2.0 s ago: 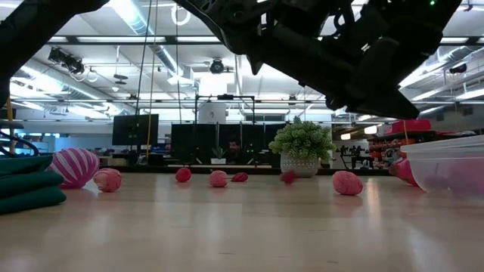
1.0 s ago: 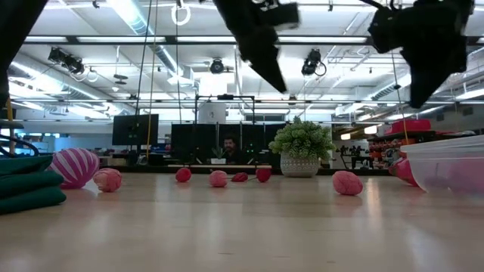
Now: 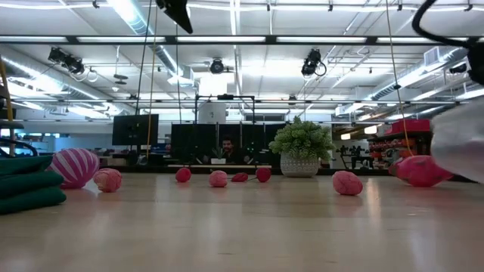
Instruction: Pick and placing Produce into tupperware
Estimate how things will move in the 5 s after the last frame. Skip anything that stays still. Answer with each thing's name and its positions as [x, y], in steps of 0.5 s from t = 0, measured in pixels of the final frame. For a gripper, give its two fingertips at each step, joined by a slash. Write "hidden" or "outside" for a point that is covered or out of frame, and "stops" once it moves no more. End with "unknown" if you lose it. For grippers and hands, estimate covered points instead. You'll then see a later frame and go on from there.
clear plastic tupperware: [469, 144] [464, 159] [463, 169] [427, 171] [371, 167] stops
small oblong red berry: [240, 178] [240, 178] [240, 178] [240, 178] [240, 178] [240, 178] [240, 178] [240, 178] [240, 178] [240, 178] [249, 165]
pink wrinkled sprout: [347, 183] [347, 183] [347, 183] [347, 183] [332, 185] stops
smooth round pink fruit: hidden hidden hidden [446, 176] [398, 174] stops
small dark purple fruit: hidden hidden hidden [431, 181] [373, 179] stops
robot's left gripper: [192, 32]/[192, 32] [191, 30]/[192, 31] [191, 31]/[191, 31] [193, 30]/[193, 30] [190, 42]/[191, 41] [196, 110]/[193, 110] [201, 137]/[201, 136] [207, 163]/[208, 164] [211, 168]/[212, 168] [215, 177]/[217, 177] [217, 176]/[217, 176]
robot's right gripper: outside outside outside outside [398, 105]/[398, 105] [337, 72]/[337, 73] [307, 57]/[308, 56] [284, 72]/[287, 72] [282, 83]/[289, 84] stops

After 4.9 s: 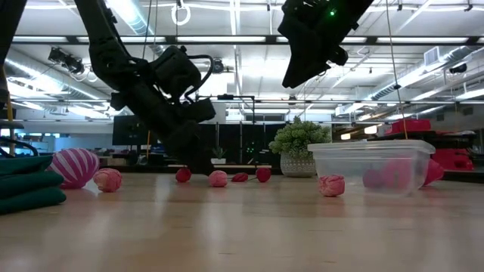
clear plastic tupperware: [371, 167] [371, 167] [371, 167] [364, 167] [360, 166] [360, 166] [359, 166] [357, 167] stops
small oblong red berry: [240, 178] [287, 116] [356, 154] [388, 179] [392, 179] [392, 179] [392, 179] hidden hidden hidden hidden
pink dragon fruit: [417, 171] [417, 171] [417, 171] [417, 171] [417, 171] [417, 171] [417, 171] [413, 171] [415, 171] [419, 170] [436, 165]
smooth round pink fruit: [397, 174] [397, 174] [397, 174] [379, 173] [376, 173] [375, 173] [372, 173] [363, 172] stops
small dark purple fruit: [373, 179] [373, 179] [373, 179] [358, 178] [348, 177] stops
robot's left gripper: [216, 177]/[217, 177] [253, 129]/[254, 129] [330, 108]/[330, 108] [331, 139]/[333, 140] [322, 127]/[326, 129] [262, 84]/[262, 83] [243, 55]/[244, 53] stops
robot's right gripper: [285, 85]/[291, 86] [292, 89]/[299, 89] [345, 102]/[353, 100] [352, 103]/[360, 100] [416, 112]/[421, 107] [438, 140]/[445, 132] [427, 158]/[433, 150] [414, 180]/[424, 171] [399, 182]/[409, 176] [400, 181]/[409, 176] [423, 179]/[432, 172]

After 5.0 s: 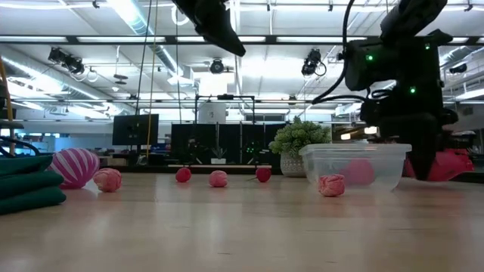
pink dragon fruit: [436, 165] [360, 104] [337, 136] [342, 158] [344, 167] stops
smooth round pink fruit: [359, 172] [359, 172] [359, 172] [367, 172] stops
robot's left gripper: [243, 54]/[244, 52] [230, 24]/[232, 23] [219, 7]/[221, 5] [214, 16]/[216, 14] [219, 94]/[220, 95] [261, 148]/[263, 149] [263, 162]/[265, 164] [281, 137]/[283, 138] [279, 139]/[284, 139] [260, 159]/[266, 163] [256, 168]/[262, 173]
robot's right gripper: [423, 179]/[432, 172] [344, 105]/[355, 117] [320, 137]/[327, 142] [318, 134]/[323, 141] [293, 42]/[297, 58] [290, 47]/[295, 60] [292, 51]/[297, 63] stops

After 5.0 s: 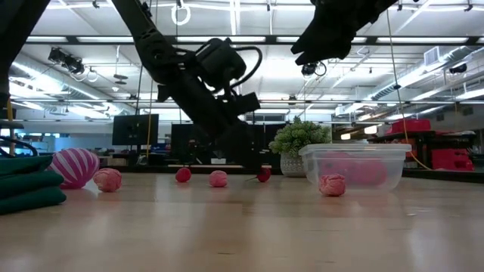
red cherry with stem: [263, 175] [265, 175] [265, 175] hidden hidden [327, 165] stops
robot's left gripper: [256, 168]/[262, 173] [263, 176]/[269, 181] [266, 178]/[269, 180] [313, 113]/[317, 111] [323, 131]/[329, 130] [325, 128]/[336, 126] [324, 97]/[333, 92] [232, 83]/[237, 74] [119, 108]/[120, 102] [80, 125]/[69, 130] [87, 150]/[68, 168]
robot's right gripper: [292, 51]/[296, 63] [292, 51]/[296, 63] [292, 51]/[296, 63] [297, 53]/[301, 64] [302, 54]/[307, 66] [302, 55]/[307, 66] [310, 59]/[313, 73] [325, 55]/[321, 70] [355, 54]/[340, 71] [371, 51]/[350, 69] [371, 50]/[349, 68]

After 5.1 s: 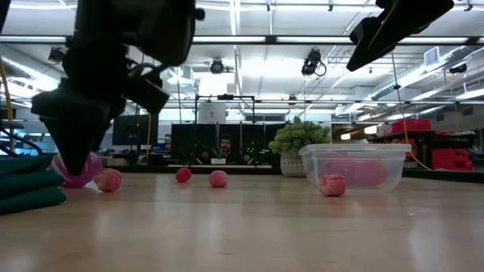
clear plastic tupperware: [355, 167] [355, 167] [355, 167] [355, 167] [355, 167] [355, 167] [355, 167] [354, 167] [350, 167] [345, 167] [341, 167]
purple striped onion: [76, 168] [76, 168] [76, 167] [187, 124] [289, 87] [330, 150] [333, 168] [332, 168] [329, 168] [326, 168] [323, 168]
pink wrinkled sprout: [107, 180] [107, 180] [107, 180] [129, 181] stops
robot's left gripper: [90, 154]/[73, 173] [82, 176]/[72, 196] [66, 181]/[69, 197] [168, 149]/[181, 148] [308, 78]/[323, 63] [343, 137]/[361, 128] [315, 81]/[329, 69] [276, 27]/[283, 15] [270, 34]/[277, 23] [268, 36]/[274, 25] [268, 37]/[274, 26]
robot's right gripper: [371, 50]/[349, 68] [371, 51]/[350, 68] [370, 50]/[350, 69] [369, 50]/[350, 69] [469, 95]/[440, 110] [471, 93]/[438, 108] [438, 78]/[408, 95] [420, 128]/[373, 132] [354, 157]/[325, 144] [346, 187]/[318, 171] [354, 195]/[335, 186]

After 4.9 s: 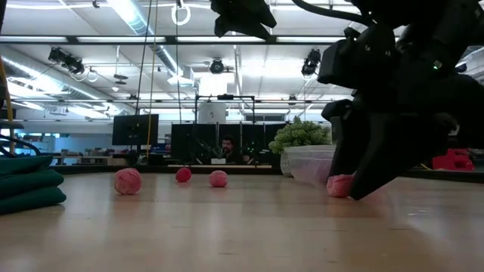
pink wrinkled sprout: [341, 186] [334, 174] [341, 146] [342, 156] [342, 171] stops
pink wrinkled sprout: [218, 179] [218, 179] [218, 179] [218, 179] [218, 179] [219, 179] [221, 179] [247, 168] [315, 82] [327, 141] hidden
robot's left gripper: [268, 37]/[274, 26] [268, 37]/[274, 26] [244, 58]/[251, 48] [221, 66]/[228, 56] [219, 124]/[226, 117] [218, 170]/[226, 169] [214, 187]/[224, 188] [245, 175]/[250, 174] [317, 88]/[323, 83] [320, 140]/[332, 136] [305, 129]/[320, 124]
robot's right gripper: [351, 194]/[331, 183] [341, 181]/[333, 177] [345, 107]/[342, 106] [354, 142]/[352, 140] [339, 129]/[338, 131] [337, 128]/[334, 128] [337, 127]/[333, 128] [368, 119]/[362, 126] [401, 69]/[386, 87] [406, 62]/[388, 81] [404, 61]/[386, 80]

